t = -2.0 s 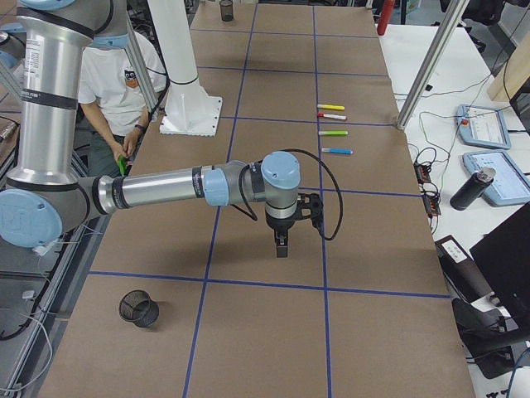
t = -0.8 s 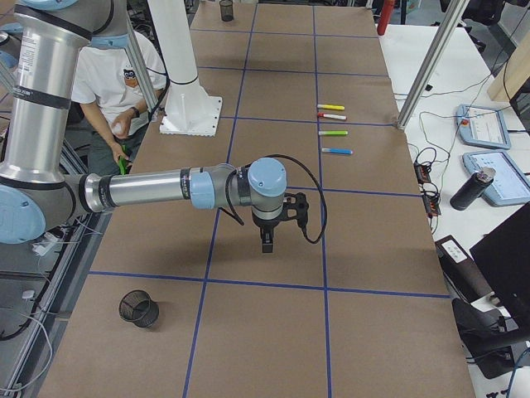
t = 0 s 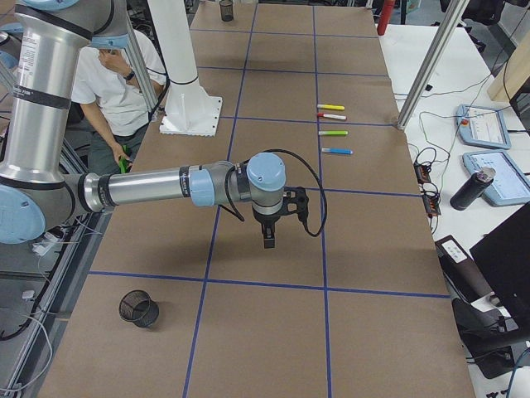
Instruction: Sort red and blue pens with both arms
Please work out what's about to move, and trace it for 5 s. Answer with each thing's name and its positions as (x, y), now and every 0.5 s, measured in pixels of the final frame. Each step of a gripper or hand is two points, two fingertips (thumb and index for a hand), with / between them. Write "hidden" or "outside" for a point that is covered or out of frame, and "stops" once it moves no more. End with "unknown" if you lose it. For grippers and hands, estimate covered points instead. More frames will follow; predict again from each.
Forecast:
hand on the right: (109, 52)/(99, 52) (110, 52)/(99, 51) (109, 52)/(98, 51) (113, 85)/(107, 86) (118, 125)/(119, 129) (121, 150)/(126, 157) stops
robot's left gripper: outside/(285, 6) (293, 4)/(290, 9) (300, 20)/(296, 25) (305, 46)/(300, 52) (311, 72)/(306, 81) (329, 101)/(324, 112) (338, 110)/(334, 120) (339, 111)/(336, 121) (339, 115)/(337, 124) stops

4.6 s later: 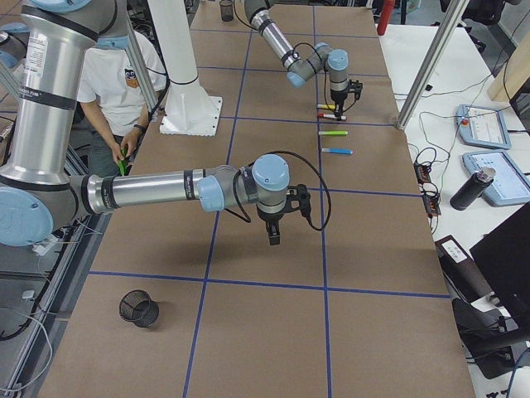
red and white pen: (332, 116) (334, 114) (335, 113) (336, 107) (335, 97) (326, 65) (317, 31) (309, 3) hidden hidden hidden
robot's left gripper: (340, 118)/(339, 123) (340, 118)/(338, 123) (340, 119)/(340, 121) (346, 111)/(346, 113) (343, 86)/(343, 88) (334, 48)/(334, 49) (323, 22)/(323, 23) (313, 2)/(313, 3) outside outside outside
robot's right gripper: (269, 213)/(273, 240) (269, 213)/(273, 239) (269, 213)/(273, 239) (272, 211)/(276, 237) (289, 194)/(292, 219) (298, 181)/(300, 205) (302, 179)/(305, 203) stops

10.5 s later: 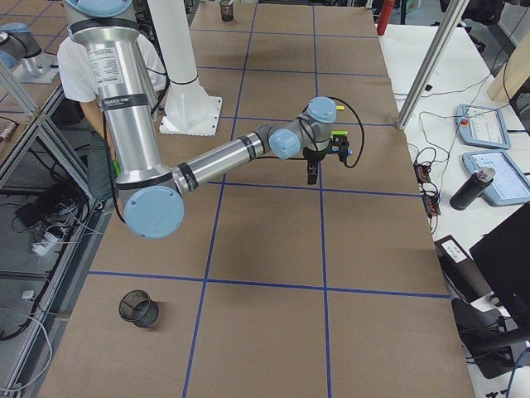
blue pen: (337, 151) (337, 151) (337, 151) (337, 151) (337, 151) (337, 151) (337, 151) (337, 151) (339, 151) (343, 159) (331, 188)
robot's left gripper: outside (311, 4)/(310, 8) stops
robot's right gripper: (308, 166)/(308, 187) (327, 150)/(327, 168) (346, 142)/(346, 158) (346, 143)/(347, 157) (341, 149)/(342, 160) (342, 148)/(342, 158) (341, 150)/(341, 158) (340, 152)/(340, 156) (343, 150)/(343, 153) (347, 157)/(347, 160) (340, 186)/(339, 189)

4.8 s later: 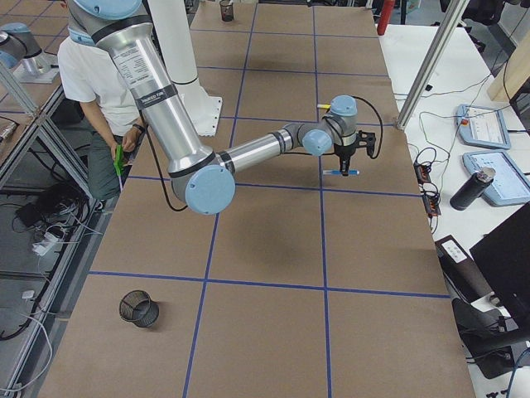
blue pen: (341, 172) (320, 206) (298, 240) (254, 257) (205, 270) (160, 281) (156, 281) (153, 283) (149, 292) (143, 296) (134, 295)
robot's right gripper: (346, 171)/(346, 175) (328, 207)/(328, 210) (294, 250)/(293, 255) (235, 277)/(234, 283) (186, 293)/(184, 299) (167, 279)/(165, 285) (165, 276)/(163, 282) (163, 279)/(161, 285) (159, 288)/(157, 294) (153, 304)/(149, 310) (137, 293)/(133, 299)

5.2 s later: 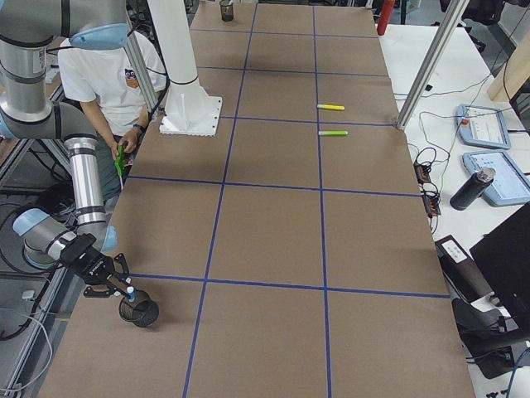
blue pen: (131, 295) (131, 298) (131, 301) (133, 304) (136, 305) (140, 306) hidden hidden (142, 307) stops
robot's right gripper: (135, 294)/(131, 299) (137, 296)/(133, 301) (136, 299)/(132, 304) (136, 301)/(132, 306) (138, 306)/(134, 312) (146, 292)/(126, 317) (157, 304)/(135, 336) (197, 315)/(179, 354) (258, 281)/(252, 318) (301, 246)/(303, 277) (315, 221)/(319, 249)

